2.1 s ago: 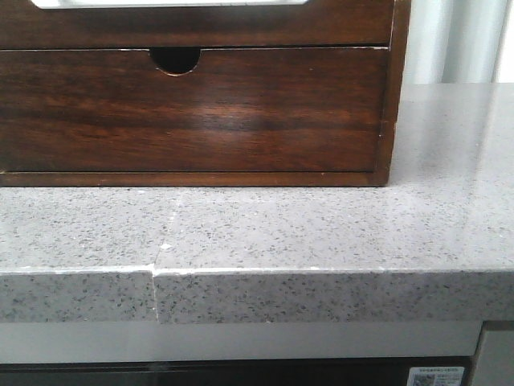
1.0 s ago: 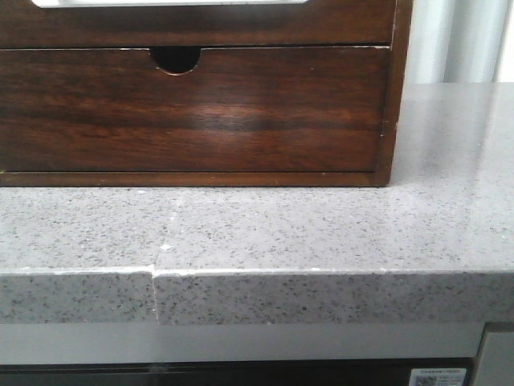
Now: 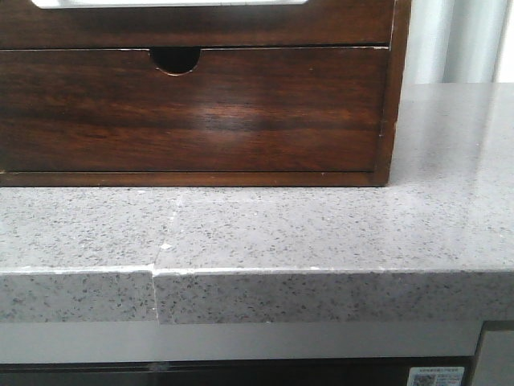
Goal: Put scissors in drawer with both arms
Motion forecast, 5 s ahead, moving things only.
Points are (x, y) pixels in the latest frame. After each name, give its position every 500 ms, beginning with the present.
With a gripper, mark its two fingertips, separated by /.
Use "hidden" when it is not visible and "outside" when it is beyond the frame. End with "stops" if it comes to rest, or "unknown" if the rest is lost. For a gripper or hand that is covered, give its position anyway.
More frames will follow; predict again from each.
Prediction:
dark wooden drawer with white panel: (193, 23) (193, 23) (193, 23) (193, 23) (193, 23) (193, 23) (193, 23) (194, 23) (204, 27) (220, 35) (223, 37)
left gripper: outside outside outside outside outside outside (82, 24)/(69, 12) (85, 13)/(73, 5) (85, 4)/(74, 1) outside outside

